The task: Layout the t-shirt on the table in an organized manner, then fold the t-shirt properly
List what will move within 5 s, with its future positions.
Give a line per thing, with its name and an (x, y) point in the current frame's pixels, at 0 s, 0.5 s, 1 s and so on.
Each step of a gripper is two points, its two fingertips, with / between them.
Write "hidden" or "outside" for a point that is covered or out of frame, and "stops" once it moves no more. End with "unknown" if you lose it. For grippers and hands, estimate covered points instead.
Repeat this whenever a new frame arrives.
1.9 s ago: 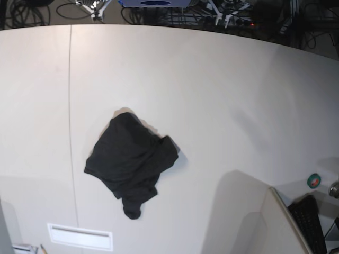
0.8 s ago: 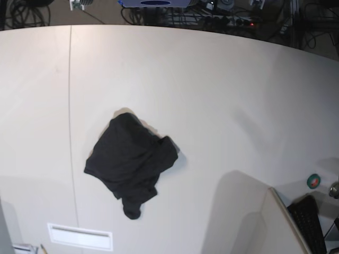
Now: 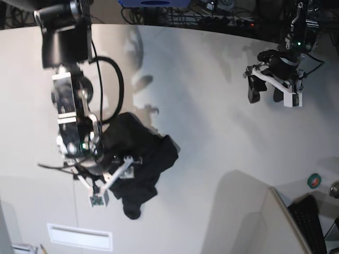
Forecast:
black t-shirt: (131, 160) (131, 160) (140, 155) (135, 143) (125, 130) (122, 125) (122, 121) (122, 120) (123, 118) (122, 118) (114, 125)
robot's left gripper: (273, 101)/(252, 102) (276, 111)/(255, 112) (276, 114)/(256, 117) (274, 109)/(254, 112) (260, 115)/(239, 116) (261, 113)/(240, 115) (262, 111)/(241, 113) (256, 110)/(235, 111) (234, 110)/(213, 107) (197, 127)/(175, 123) (134, 128)/(133, 128)
robot's right gripper: (123, 177)/(100, 176) (133, 188)/(109, 184) (135, 180)/(133, 180) (122, 163)/(120, 163) (100, 100)/(98, 100) (102, 93)/(88, 92) (114, 171)/(95, 171) (114, 157)/(95, 157) (109, 152)/(89, 147) (100, 147)/(98, 146) (72, 164)/(71, 163)

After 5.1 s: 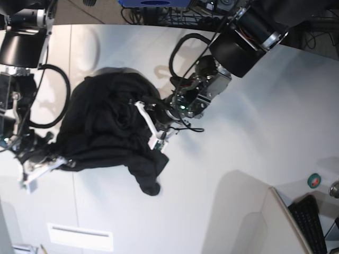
black t-shirt: (112, 127) (114, 141) (105, 138) (95, 136) (92, 135) (92, 135) (114, 134) (130, 129) (135, 128) (137, 132) (118, 154)
robot's left gripper: (143, 126)/(143, 126) (213, 136)/(213, 136) (264, 107)/(264, 107) (291, 104)/(284, 106) (291, 101)/(275, 107) (297, 107)/(281, 113) (312, 134)/(297, 141) (283, 124)/(267, 129) (217, 122)/(212, 122) (217, 109)/(213, 109) (215, 195)/(214, 195)
robot's right gripper: (60, 168)/(59, 168) (34, 177)/(33, 177) (10, 143)/(10, 143) (35, 144)/(18, 123) (45, 112)/(34, 101) (76, 121)/(75, 121) (206, 127)/(205, 128) (142, 138)/(120, 140) (147, 110)/(125, 117) (104, 120)/(103, 120) (39, 191)/(38, 191)

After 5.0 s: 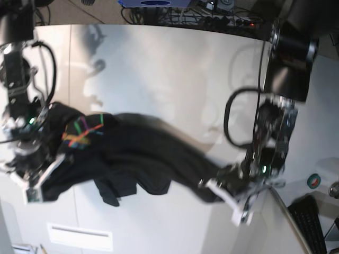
black t-shirt: (118, 154) (109, 209) (120, 196) (129, 170) (132, 159) (132, 157) (133, 155) (133, 155) (133, 155) (131, 152) (130, 149)
robot's left gripper: (215, 195)/(214, 195) outside (211, 162)/(210, 161) (267, 135)/(238, 138) (214, 138)/(214, 138) (246, 118)/(246, 118) (235, 145)/(234, 145) (279, 131)/(279, 131) (287, 126)/(287, 126) (286, 130)/(286, 130) (221, 144)/(221, 144)
robot's right gripper: (39, 191)/(38, 191) outside (31, 129)/(30, 129) (52, 103)/(31, 105) (38, 129)/(38, 129) (47, 106)/(47, 106) (29, 141)/(23, 141) (46, 137)/(30, 138) (43, 134)/(42, 134) (54, 83)/(53, 83) (81, 52)/(80, 53)

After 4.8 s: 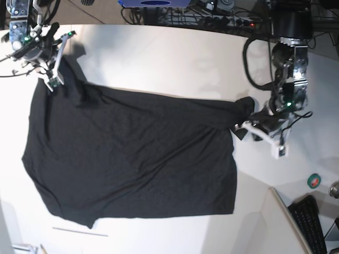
black t-shirt: (130, 149) (130, 149) (147, 140) (147, 140) (143, 140) (140, 139) stops
robot's left gripper: (253, 139)/(253, 139) (222, 137)/(222, 137) (259, 133)/(258, 133) (258, 144)/(258, 144) (250, 154)/(250, 154) (277, 125)/(254, 129) (266, 118)/(247, 120) (276, 120)/(256, 120) (266, 115)/(247, 114) (262, 121)/(255, 121) (275, 118)/(265, 119)
robot's right gripper: (58, 65)/(57, 65) (85, 69)/(84, 70) (38, 127)/(24, 128) (43, 117)/(43, 117) (6, 141)/(6, 141) (37, 131)/(37, 131) (42, 130)/(42, 130) (42, 130)/(42, 130) (42, 130)/(42, 130) (47, 122)/(47, 122) (47, 123)/(47, 123)

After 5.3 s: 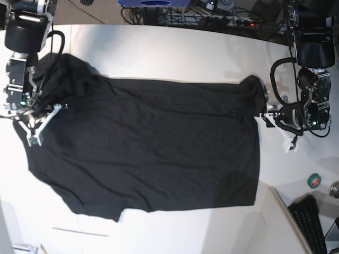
black t-shirt: (140, 139) (140, 139) (140, 139) (140, 139) (140, 139) (146, 135) (149, 132) (149, 131) (146, 137) (140, 152) (137, 153)
robot's left gripper: (277, 117)/(263, 117) (267, 117)/(253, 117) (263, 115)/(255, 115) (261, 122)/(260, 122) (254, 94)/(253, 94) (264, 54)/(264, 53) (281, 55)/(273, 50) (291, 92)/(279, 88) (236, 113)/(236, 113) (212, 165)/(212, 165) (248, 157)/(248, 157)
robot's right gripper: (47, 123)/(47, 123) (48, 123)/(48, 123) (48, 123)/(48, 123) (48, 123)/(48, 123) (68, 127)/(68, 127) (79, 116)/(79, 116) (71, 114)/(71, 114) (38, 105)/(38, 105) (33, 115)/(33, 115) (33, 142)/(33, 142) (19, 144)/(19, 144)

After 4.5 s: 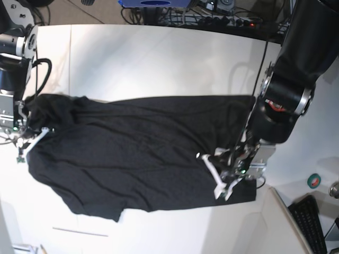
black t-shirt: (140, 152) (137, 153) (135, 154) (133, 154) (133, 154) (133, 154) (133, 154) (133, 154) (134, 153) (138, 149) (142, 145)
robot's left gripper: (212, 165)/(212, 165) (248, 157)/(248, 157) (223, 111)/(222, 111) (235, 80)/(235, 80) (254, 112)/(254, 112) (271, 104)/(255, 104) (260, 105)/(245, 105) (257, 111)/(242, 112) (251, 109)/(250, 109) (253, 90)/(252, 89) (254, 68)/(254, 67)
robot's right gripper: (33, 142)/(33, 142) (19, 144)/(19, 144) (68, 139)/(68, 139) (119, 142)/(119, 142) (116, 140)/(116, 140) stops

